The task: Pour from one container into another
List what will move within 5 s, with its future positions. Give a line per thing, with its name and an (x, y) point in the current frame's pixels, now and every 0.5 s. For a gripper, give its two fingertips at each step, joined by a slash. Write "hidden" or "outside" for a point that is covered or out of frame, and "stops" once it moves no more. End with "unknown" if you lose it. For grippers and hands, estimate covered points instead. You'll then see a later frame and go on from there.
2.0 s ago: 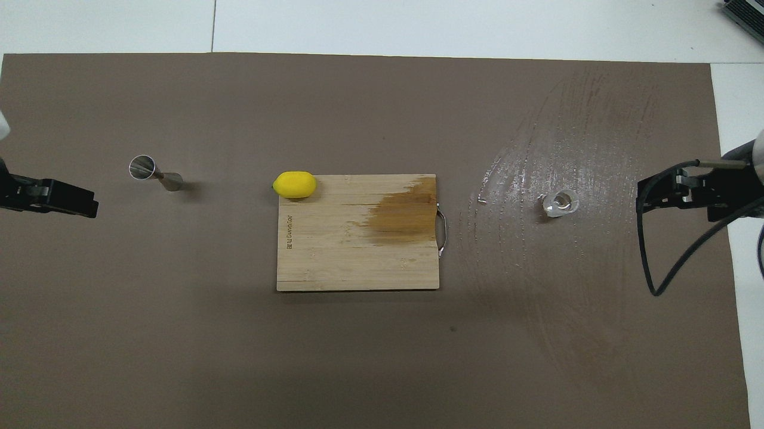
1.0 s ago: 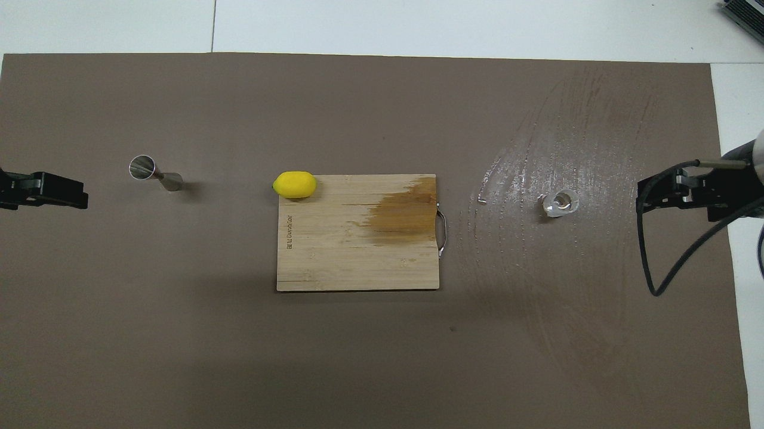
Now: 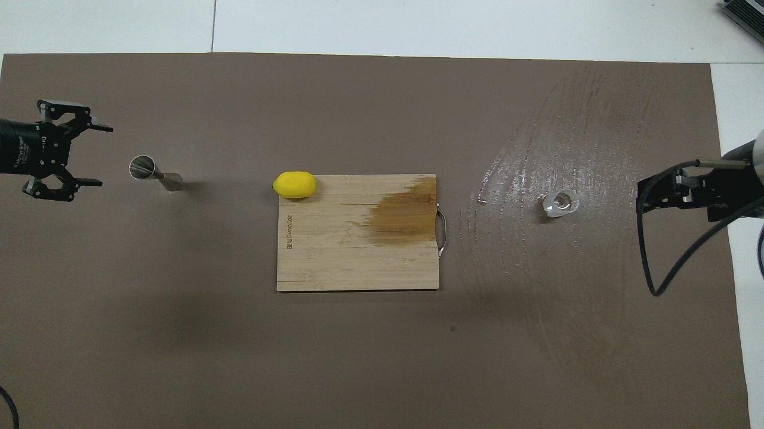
robot's left gripper: (110, 126)/(101, 176) (110, 118)/(133, 162) (119, 139)/(146, 174) (118, 143)/(147, 176) (126, 145)/(153, 175) (133, 148)/(158, 175) (135, 150)/(159, 176) (137, 154)/(162, 178) (133, 152)/(160, 173) (138, 152)/(159, 169) (140, 153)/(158, 167)

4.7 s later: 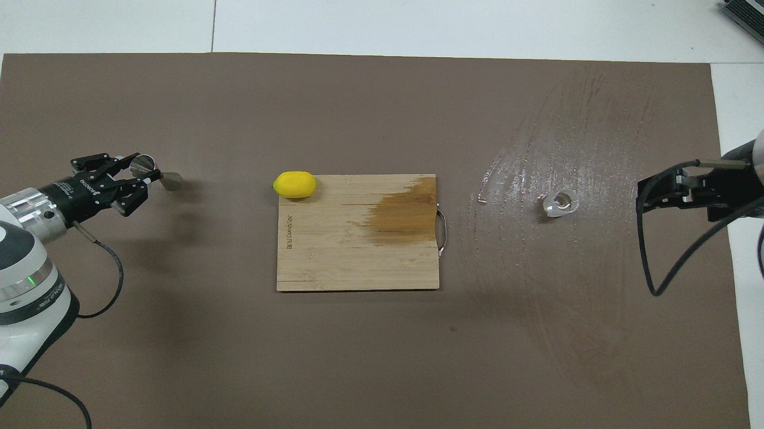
steel jigger: (155, 173) (156, 163) (217, 131) (338, 163) (397, 188) (401, 191) (402, 193) (405, 202) stops
robot's left gripper: (141, 153)/(158, 167) (138, 140)/(156, 155) (202, 108)/(220, 127) (332, 142)/(351, 160) (399, 173)/(416, 191) (399, 171)/(415, 190) (399, 174)/(415, 193) (404, 184)/(419, 204) (400, 181)/(422, 211) (385, 156)/(415, 198) (275, 88)/(303, 140)
robot's right gripper: (709, 213)/(642, 205) (709, 213)/(642, 205) (709, 213)/(642, 205) (709, 213)/(642, 205) (710, 213)/(642, 205) (712, 211)/(645, 197) (697, 211)/(655, 166) (676, 207)/(662, 156) (657, 207)/(655, 159) (625, 214)/(626, 173) (576, 217)/(579, 178)

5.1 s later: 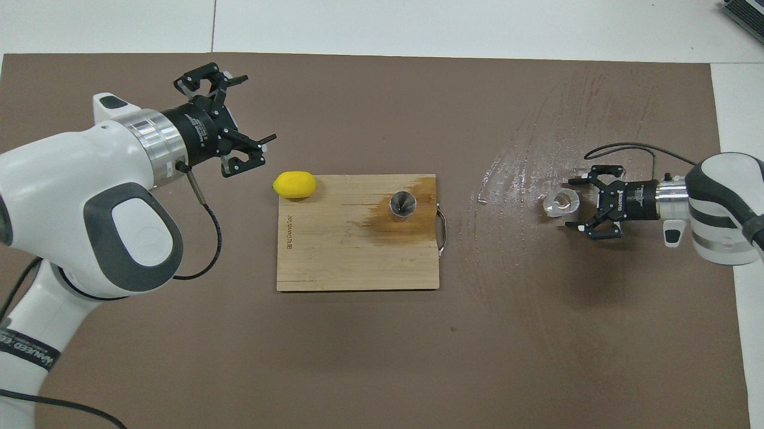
small clear glass: (560, 204) (560, 204) (560, 204) (561, 202) (549, 187) (531, 168) (460, 150) (423, 161) (422, 170) (424, 179) hidden
robot's left gripper: (246, 76)/(274, 130) (193, 52)/(209, 112) (188, 79)/(177, 135) (148, 151)/(98, 176) (84, 200)/(18, 202) (72, 210)/(3, 208) (76, 217)/(8, 215) stops
robot's right gripper: (567, 221)/(570, 183) (561, 225)/(564, 187) (551, 216)/(555, 184) (550, 211)/(553, 187) (549, 207)/(552, 186) (518, 179)/(523, 156) (449, 162)/(453, 138) (422, 177)/(422, 152) (424, 187)/(420, 163) (436, 188)/(430, 164) (427, 198)/(417, 174)

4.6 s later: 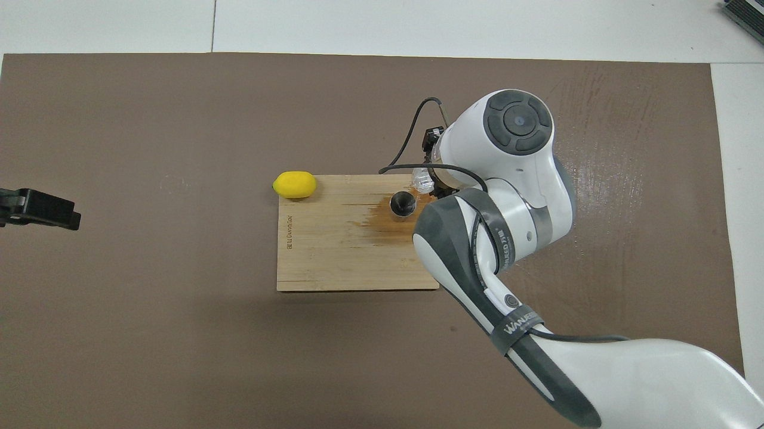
small clear glass: (424, 180) hidden hidden hidden (408, 199) (419, 177) (451, 156) (498, 156) (542, 173) (569, 194) (578, 204)
robot's right gripper: (436, 189)/(429, 165) (427, 199)/(417, 176) (430, 198)/(419, 175) (427, 205)/(418, 180) (421, 207)/(415, 182) (423, 194)/(422, 168) (444, 168)/(448, 144) (493, 168)/(498, 145) (531, 187)/(533, 165) (559, 206)/(559, 184) (567, 214)/(566, 192)

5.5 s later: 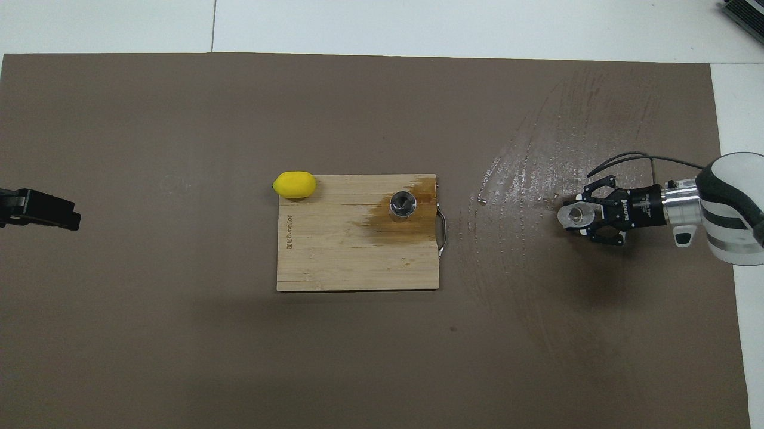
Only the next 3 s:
robot's right gripper: (567, 226)/(564, 204) (585, 239)/(577, 201) (647, 233)/(630, 191) (625, 210)/(582, 188) (655, 187)/(597, 176) (702, 201)/(636, 188) (700, 203)/(634, 194)

